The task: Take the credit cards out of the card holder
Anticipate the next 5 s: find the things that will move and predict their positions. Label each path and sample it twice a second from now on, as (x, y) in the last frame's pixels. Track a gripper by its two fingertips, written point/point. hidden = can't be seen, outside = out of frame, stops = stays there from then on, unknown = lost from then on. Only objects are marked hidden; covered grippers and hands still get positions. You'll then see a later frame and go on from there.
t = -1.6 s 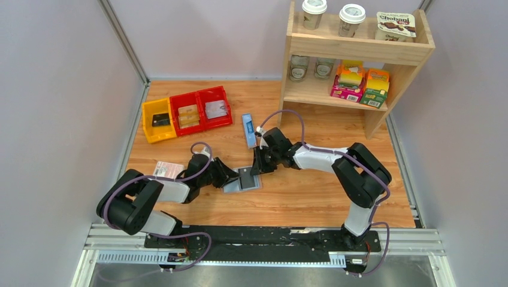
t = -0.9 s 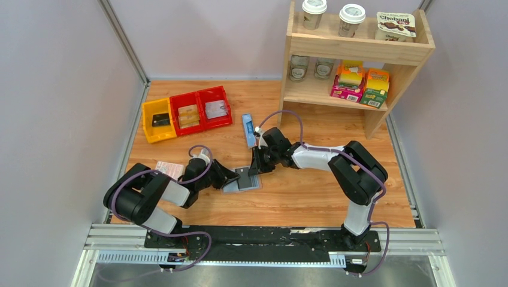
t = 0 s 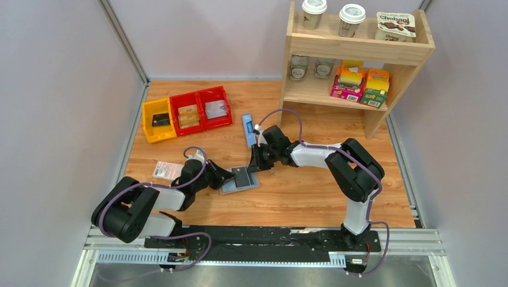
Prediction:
card holder with clear sleeves: (240, 179) (240, 178) (243, 173) (245, 170) (245, 170) (245, 170) (246, 170) (246, 170) (245, 171) (230, 171) (234, 172)
black credit card: (241, 177) (244, 175) (246, 171) (248, 168) (248, 168) (248, 168) (245, 169) (244, 170) (241, 170) (225, 170) (228, 173)
robot's left gripper: (235, 175)/(235, 175) (237, 173)/(237, 173) (241, 166)/(241, 166) (241, 166)/(241, 166) (240, 167)/(241, 166) (240, 167)/(241, 166) (238, 168)/(238, 168) (238, 171)/(240, 168) (237, 168)/(237, 168) (222, 166)/(222, 166) (223, 174)/(223, 174)
robot's right gripper: (249, 171)/(250, 171) (253, 166)/(255, 166) (251, 160)/(254, 160) (250, 164)/(252, 164) (252, 164)/(253, 164) (253, 164)/(253, 164) stops

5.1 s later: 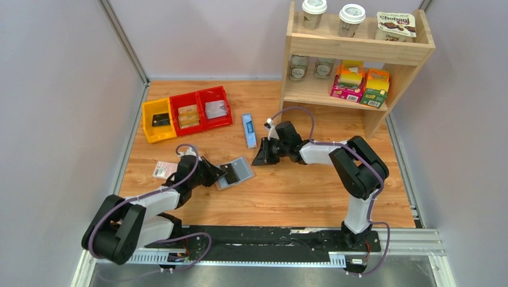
card holder with clear sleeves: (235, 173) (239, 170) (228, 174) (232, 172) (240, 171) (249, 169) (251, 169) stops
black credit card: (229, 174) (233, 170) (223, 173) (227, 172) (235, 170) (244, 168) (235, 160) (223, 151) (198, 138) (167, 124) hidden
robot's left gripper: (226, 172)/(226, 172) (230, 169)/(230, 169) (214, 169)/(214, 169) (228, 169)/(228, 169) (244, 165)/(244, 165) (241, 167)/(244, 166) (243, 165)/(246, 164) (239, 161)/(239, 161) (190, 135)/(190, 135) (161, 126)/(161, 126) (151, 113)/(151, 113)

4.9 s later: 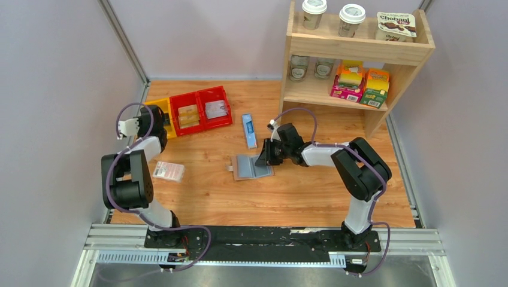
robot's left gripper: (152, 117)/(152, 117) (155, 112)/(155, 112) (159, 118)/(158, 116) (161, 122)/(160, 116) (191, 111)/(193, 107) (248, 139)/(252, 139) (249, 162)/(252, 162) (247, 166)/(250, 166) stops
robot's right gripper: (257, 163)/(258, 163) (258, 162)/(260, 162) (259, 162)/(261, 162) (259, 162)/(261, 162) (259, 161)/(263, 161) (266, 158)/(272, 157) (266, 157)/(274, 156) (266, 161)/(274, 160) stops

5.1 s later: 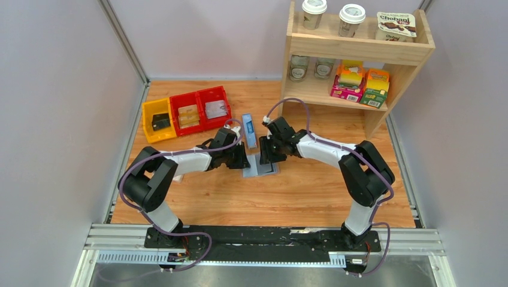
robot's left gripper: (248, 166)/(251, 166) (248, 167)/(250, 167) (235, 168)/(238, 167) (235, 157)/(238, 156) (234, 155)/(238, 154) (254, 152)/(257, 151) (255, 163)/(258, 161) (255, 163)/(259, 161) (256, 164)/(260, 162) (258, 164)/(261, 162) (257, 165)/(258, 165)
robot's right gripper: (261, 163)/(269, 162) (251, 164)/(259, 163) (245, 169)/(252, 168) (243, 167)/(251, 166) (244, 163)/(250, 162) (265, 154)/(267, 154) (267, 159)/(270, 159) stops

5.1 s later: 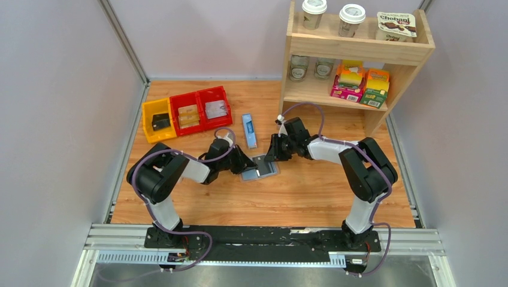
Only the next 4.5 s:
black credit card: (263, 165) (259, 163) (259, 164) (259, 165) (259, 166) (259, 166) (258, 166) (253, 167) (253, 167) (247, 167)
robot's left gripper: (257, 165)/(258, 165) (253, 163)/(253, 162) (250, 166)/(251, 165) (253, 166)/(254, 165) (253, 166)/(254, 165) (252, 167)/(254, 166) (252, 167)/(252, 166) (248, 168)/(248, 168) (248, 168)/(250, 166) (245, 166)/(245, 166)

